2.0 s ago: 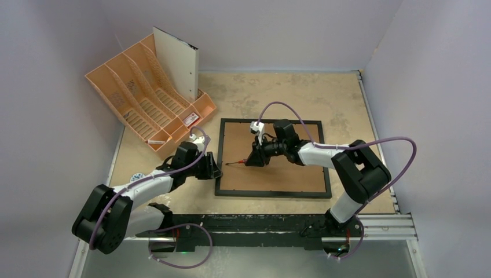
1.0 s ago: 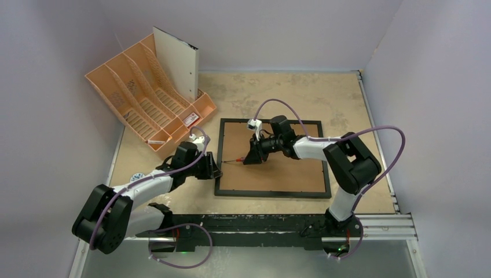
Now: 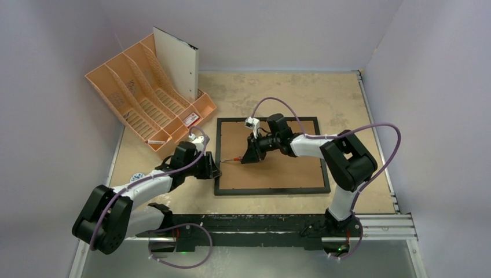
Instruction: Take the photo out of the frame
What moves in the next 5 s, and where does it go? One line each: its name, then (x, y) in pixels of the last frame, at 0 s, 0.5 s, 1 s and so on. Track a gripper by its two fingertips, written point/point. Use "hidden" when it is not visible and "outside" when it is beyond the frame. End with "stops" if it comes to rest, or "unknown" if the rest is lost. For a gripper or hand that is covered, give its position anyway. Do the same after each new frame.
black picture frame with brown backing: (269, 154) (269, 153) (269, 153) (269, 153) (269, 153) (273, 156) (278, 163) stops
red-handled screwdriver: (237, 158) (233, 154) (228, 152) (225, 151) (237, 149) (253, 147) (251, 147) (248, 154) (248, 158) (248, 160) (249, 162)
robot's left gripper: (216, 173)/(221, 173) (216, 173)/(220, 173) (216, 173)/(220, 173) (216, 173)/(220, 173) (215, 173)/(220, 173) (223, 177)/(228, 178) (224, 182)/(228, 184) (223, 183)/(228, 184) (224, 162)/(234, 168) (234, 163)/(241, 173) (239, 168)/(243, 176)
robot's right gripper: (241, 161)/(242, 160) (236, 156)/(237, 154) (227, 151)/(229, 149) (217, 147)/(219, 145) (238, 145)/(240, 144) (255, 142)/(257, 141) (251, 138)/(253, 137) (247, 153)/(249, 152) stops

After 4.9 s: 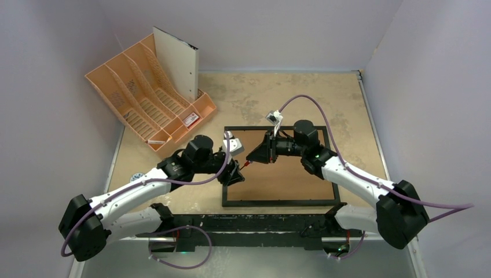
red-handled screwdriver: (249, 162) (249, 162) (246, 159) (246, 157) (248, 156) (249, 156) (250, 157) (250, 158) (249, 152) (248, 146) (246, 143)
robot's left gripper: (240, 168)/(244, 177) (240, 169)/(241, 171) (237, 167)/(238, 168) (236, 165)/(236, 167) (234, 165)/(234, 167) (234, 165)/(234, 167) (231, 153)/(238, 168) (212, 154)/(226, 161) (213, 161)/(227, 164) (218, 160)/(229, 162) (220, 160)/(228, 161)
robot's right gripper: (247, 156)/(248, 155) (247, 157)/(248, 155) (247, 163)/(252, 159) (247, 156)/(253, 153) (246, 160)/(249, 159) (248, 160)/(249, 160) (250, 160)/(252, 160) (253, 158)/(255, 158) (250, 148)/(252, 147) (251, 145)/(252, 144) (248, 139)/(250, 139)

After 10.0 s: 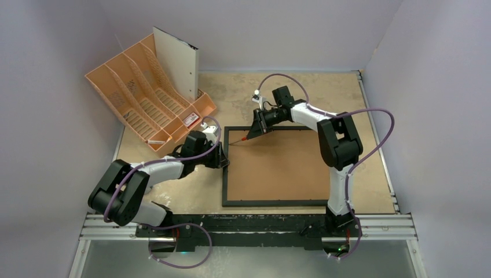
red-handled screwdriver: (244, 138) (244, 139) (244, 140) (243, 138) (239, 134) (234, 132) (238, 131) (263, 127) (307, 127) (339, 130) (339, 133)
robot's right gripper: (247, 138)/(249, 137) (248, 139)/(249, 139) (247, 139)/(248, 139) (246, 138)/(247, 138) (237, 131)/(239, 131) (230, 129)/(232, 128) (229, 130)/(232, 129) (256, 122)/(259, 121) (317, 117)/(320, 118) (339, 128)/(341, 130) (344, 130)/(347, 132)

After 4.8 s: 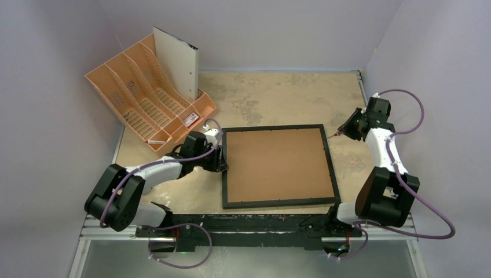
black picture frame with brown backing: (277, 164) (277, 164) (276, 163) (273, 160) (273, 159) (272, 158) (272, 157) (272, 157) (272, 157) (266, 154) (263, 150)
red-handled screwdriver: (340, 133) (339, 134) (333, 129) (327, 124) (335, 136) (344, 149) (346, 161) (345, 174) (341, 176) (335, 167) (332, 155)
robot's left gripper: (222, 165)/(228, 167) (222, 165)/(228, 167) (222, 167)/(229, 169) (221, 175)/(228, 176) (220, 175)/(230, 177) (229, 129)/(241, 134) (240, 118)/(248, 124) (239, 118)/(247, 123) (239, 122)/(247, 127) (234, 129)/(241, 133) (225, 128)/(234, 132)
robot's right gripper: (341, 129)/(343, 131) (341, 132)/(343, 134) (331, 126)/(334, 127) (319, 116)/(322, 117) (331, 114)/(333, 116) (345, 134)/(348, 136) (348, 158)/(351, 161) (345, 172)/(348, 175) (339, 174)/(341, 177) (333, 165)/(336, 168) (329, 152)/(332, 154)

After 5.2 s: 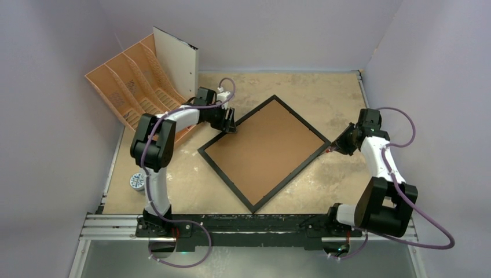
black picture frame with brown backing: (265, 148) (267, 149) (272, 157) (272, 157) (271, 157) (268, 158) stops
red-handled screwdriver: (332, 149) (330, 138) (328, 134) (329, 132) (332, 135) (322, 136) (316, 126) (275, 142) (261, 154) (256, 155) (253, 154)
robot's left gripper: (229, 129)/(237, 132) (227, 142)/(235, 144) (228, 172)/(235, 174) (222, 170)/(230, 173) (222, 164)/(231, 167) (218, 159)/(228, 162) (218, 157)/(228, 159) (235, 145)/(242, 156) (251, 157)/(255, 169) (251, 164)/(252, 166) (246, 159)/(247, 160)
robot's right gripper: (330, 145)/(333, 147) (330, 134)/(332, 136) (327, 131)/(330, 133) (330, 126)/(332, 128) (334, 131)/(336, 134) (320, 134)/(323, 135) (319, 126)/(322, 127) (273, 142)/(274, 141) (258, 151)/(259, 150) (256, 152)/(257, 151) (256, 159)/(261, 157)

